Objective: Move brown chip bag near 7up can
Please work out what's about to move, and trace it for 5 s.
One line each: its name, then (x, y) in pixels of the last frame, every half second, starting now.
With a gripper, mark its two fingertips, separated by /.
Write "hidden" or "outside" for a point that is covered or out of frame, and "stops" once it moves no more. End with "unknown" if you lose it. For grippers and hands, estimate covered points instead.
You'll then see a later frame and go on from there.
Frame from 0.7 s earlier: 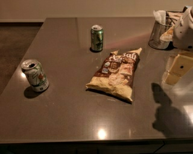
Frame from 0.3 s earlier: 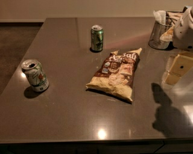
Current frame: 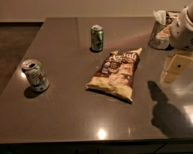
brown chip bag: (116, 75) (116, 75) (116, 75) (116, 75) (116, 75) (116, 74) (115, 74) (108, 76) (94, 79) (79, 80) (71, 80)
robot gripper: (156, 37)/(164, 86) (141, 40)/(157, 87) (127, 44)/(150, 87) (114, 50)/(142, 88) (108, 56)/(138, 89) (111, 62)/(131, 85) (113, 66)/(125, 81) (103, 66)/(111, 78) (89, 67)/(96, 78) (75, 69)/(82, 80) (67, 70)/(74, 81)

